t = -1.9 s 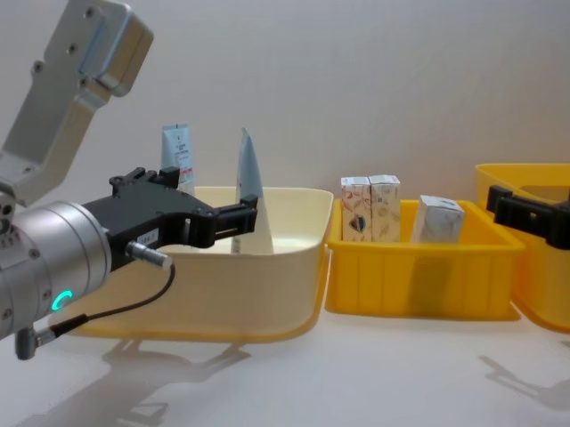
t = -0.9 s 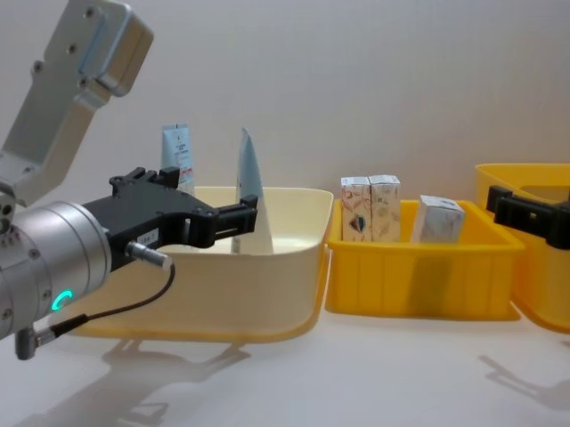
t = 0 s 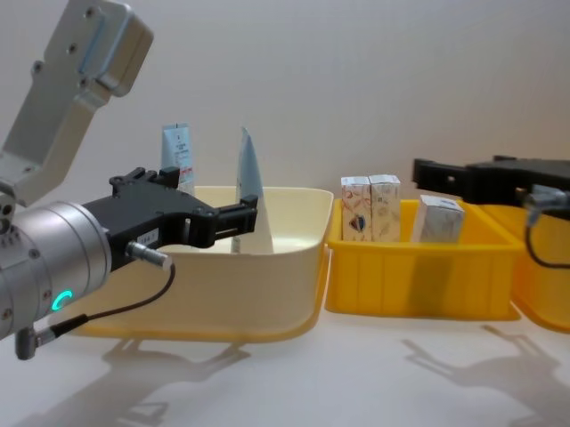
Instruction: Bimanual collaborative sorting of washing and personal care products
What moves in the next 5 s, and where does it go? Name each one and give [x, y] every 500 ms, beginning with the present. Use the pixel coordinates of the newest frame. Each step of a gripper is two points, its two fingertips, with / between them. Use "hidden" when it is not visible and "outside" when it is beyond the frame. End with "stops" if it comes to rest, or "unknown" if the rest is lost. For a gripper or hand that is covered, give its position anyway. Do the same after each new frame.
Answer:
white patterned soap box: [435, 248] [435, 248] [435, 248] [435, 248] [435, 248] [435, 248] [435, 248] [435, 248] [425, 248] [424, 228] [426, 189]
right gripper: [417, 173]/[497, 168] [396, 169]/[479, 165] [382, 167]/[468, 164] [396, 177]/[482, 176] [400, 189]/[486, 188] [391, 201]/[475, 201] [386, 213]/[468, 211] [389, 224]/[464, 222] [400, 225]/[448, 223] [402, 204]/[446, 203] [405, 165]/[450, 164]

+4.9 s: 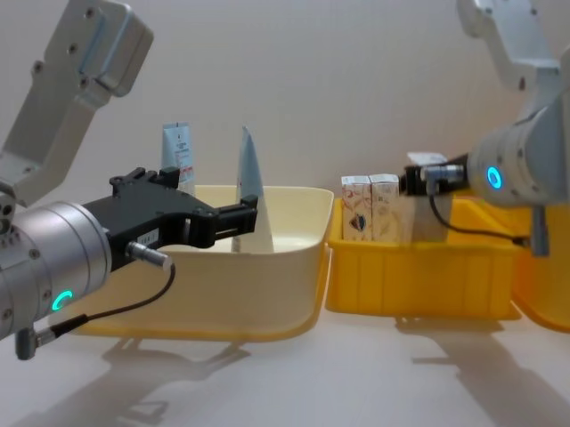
white patterned soap box: [424, 208] [436, 114] [511, 40] [567, 20] hidden hidden hidden hidden hidden hidden hidden
left gripper: [252, 211]/[173, 179] [252, 211]/[173, 179] [252, 211]/[173, 179] [252, 211]/[173, 179] [253, 210]/[174, 178] [255, 207]/[177, 175] [257, 205]/[180, 173] [260, 202]/[187, 173] [263, 198]/[194, 173] [267, 199]/[202, 177] [273, 212]/[210, 190]
right gripper: [403, 183]/[447, 182] [416, 93]/[462, 92] [494, 19]/[528, 19] [554, 0]/[568, 0] outside outside [509, 145]/[568, 145] [506, 148]/[568, 148] [504, 151]/[568, 151] stops

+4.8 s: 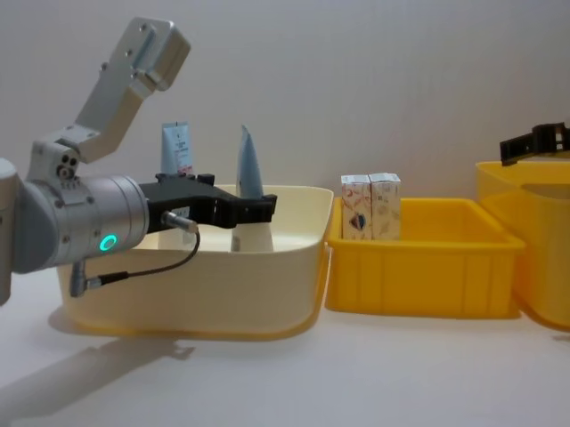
left gripper: [272, 206]/[208, 184] [274, 222]/[212, 199] [283, 228]/[223, 206] [286, 228]/[232, 208] [281, 226]/[239, 211] [278, 224]/[242, 212] [276, 223]/[245, 213] stops

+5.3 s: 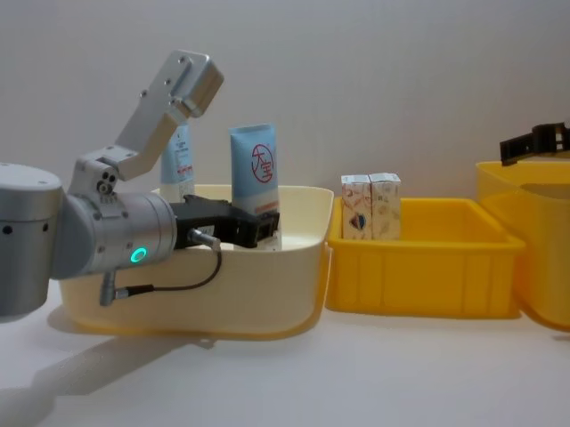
blue and white tube: [256, 211] [234, 208] [198, 196] [191, 197] [224, 158] [254, 126] [265, 122] [277, 117] [285, 118] [284, 127] [305, 78]
blue and white tube: [178, 201] [170, 199] [155, 196] [158, 199] [170, 181] [185, 169] [214, 176] [242, 184] [266, 194] [270, 209] [265, 218]
cream plastic bin: [194, 260] [184, 256] [164, 249] [166, 257] [179, 235] [191, 216] [195, 213] [200, 211] [202, 214] [198, 244] [193, 262]
left gripper: [275, 222]/[247, 213] [252, 214]/[224, 206] [215, 198]/[190, 192] [208, 200]/[184, 194] [242, 165]/[217, 158] [270, 135]/[247, 129] [282, 131]/[259, 125] [294, 128]/[271, 120] [302, 130]/[280, 122] [301, 140]/[280, 132] [323, 95]/[301, 88]

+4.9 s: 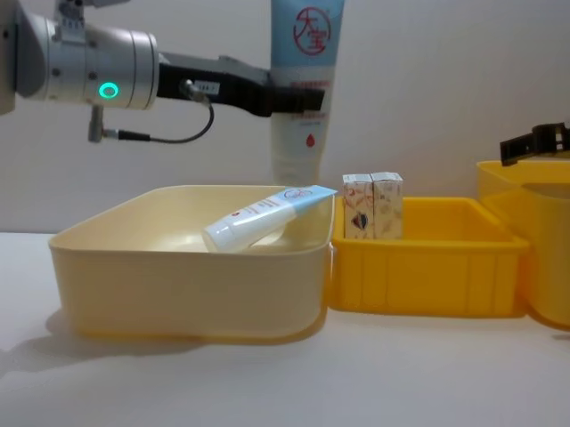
blue and white tube: [303, 84] [315, 55] [330, 52] [342, 54] stops
left gripper: [321, 101]/[298, 93] [335, 71]/[312, 66] [348, 69]/[326, 63] [360, 71]/[337, 65] stops
right gripper: [503, 153]/[568, 153] [503, 153]/[568, 153] [493, 104]/[561, 105] [478, 34]/[545, 38] [449, 24]/[512, 33] [386, 36]/[444, 47] [353, 61]/[406, 53] [348, 101]/[403, 82] [347, 146]/[406, 118] [342, 158]/[404, 129] [335, 147]/[399, 118]

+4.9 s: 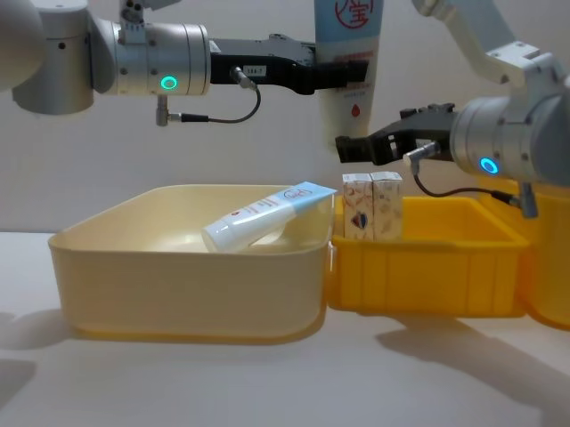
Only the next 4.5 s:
blue and white tube: [346, 54] [346, 54] [349, 45] [352, 37] [353, 37] [353, 37] [349, 39] [348, 41] [379, 30] [462, 12]
left gripper: [364, 71]/[341, 66] [364, 71]/[341, 66] [368, 62]/[344, 57] [370, 51]/[346, 47] [371, 46]/[346, 43] [371, 45]/[346, 42] [375, 45]/[348, 39] [380, 49]/[349, 33] stops
right gripper: [339, 149]/[403, 120] [318, 136]/[381, 109] [311, 132]/[369, 106] [315, 125]/[352, 110] [315, 124]/[351, 110] [314, 124]/[351, 110] [314, 124]/[351, 110] [314, 125]/[351, 110] [342, 114]/[378, 101] [417, 95]/[453, 83]

